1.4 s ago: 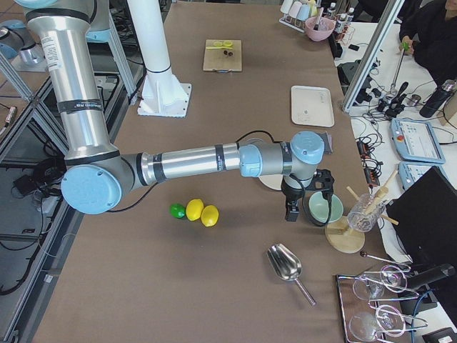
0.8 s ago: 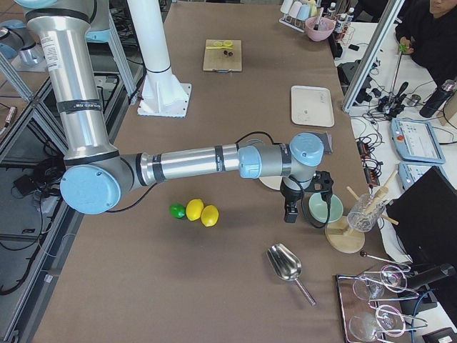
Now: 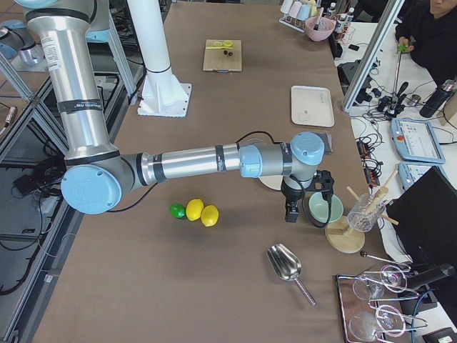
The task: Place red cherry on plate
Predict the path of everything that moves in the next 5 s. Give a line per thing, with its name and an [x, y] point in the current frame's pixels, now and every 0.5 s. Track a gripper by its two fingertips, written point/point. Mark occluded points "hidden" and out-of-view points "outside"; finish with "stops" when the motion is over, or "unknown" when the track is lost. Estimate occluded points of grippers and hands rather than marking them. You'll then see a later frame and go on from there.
round cream plate: [279, 174] [279, 174] [279, 174] [279, 174] [279, 174] [279, 174] [279, 174] [279, 174] [279, 174] [280, 171] [281, 165]
robot's right gripper: [287, 195]/[288, 218] [287, 194]/[288, 218] [287, 193]/[289, 217] [286, 194]/[287, 218] [285, 194]/[287, 217] [286, 188]/[287, 211] [286, 175]/[286, 195] [280, 175]/[280, 193] [274, 175]/[274, 192] [274, 182]/[273, 188] [277, 178]/[276, 180]

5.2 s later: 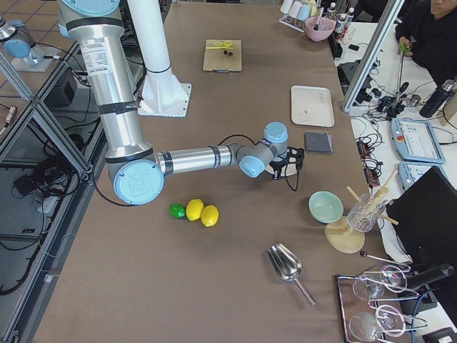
round cream plate: [281, 161] [277, 127] [271, 94] [260, 93] [257, 99] stops
robot's left gripper: outside outside outside outside outside outside outside [271, 1]/[270, 6] [254, 16]/[251, 21] [242, 30]/[236, 36] [234, 39]/[227, 45]
robot's right gripper: [280, 171]/[280, 172] [285, 138]/[285, 139] [272, 105]/[272, 106] [260, 104]/[260, 104] [256, 109]/[256, 109] [255, 106]/[254, 112] [260, 91]/[257, 106] [272, 91]/[269, 106] [285, 103]/[282, 120] [289, 119]/[287, 137] [290, 123]/[288, 141]

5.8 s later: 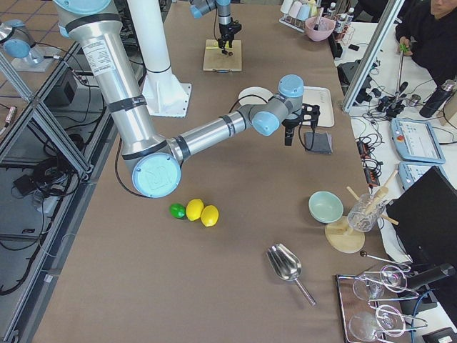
dark red cherry pair: [228, 53] [228, 53] [228, 53] [228, 53] [229, 52] [241, 49] [246, 67] [251, 84] [253, 93] [255, 99] [255, 100]
robot's left gripper: [229, 47]/[222, 52] [228, 48]/[222, 53] [228, 49]/[222, 53] [224, 52]/[223, 53] [225, 50]/[225, 50] [239, 47]/[238, 48] [253, 55]/[252, 55] [247, 82]/[247, 83] [251, 96]/[251, 97] [252, 94]/[251, 98] [269, 69]/[268, 76]

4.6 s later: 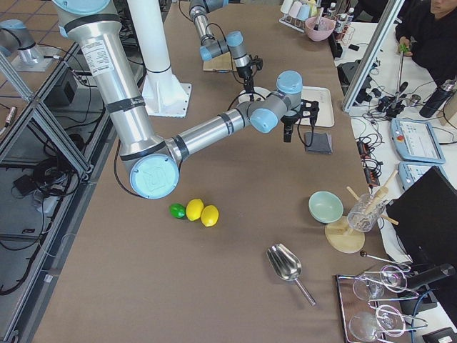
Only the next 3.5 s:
robot's left gripper: [253, 93]/[252, 97] [271, 65]/[271, 73] [287, 35]/[287, 43] [288, 12]/[288, 21] outside outside stops
robot's right gripper: [291, 122]/[288, 140] [290, 131]/[288, 149] [287, 173]/[291, 192] [273, 205]/[277, 229] stops

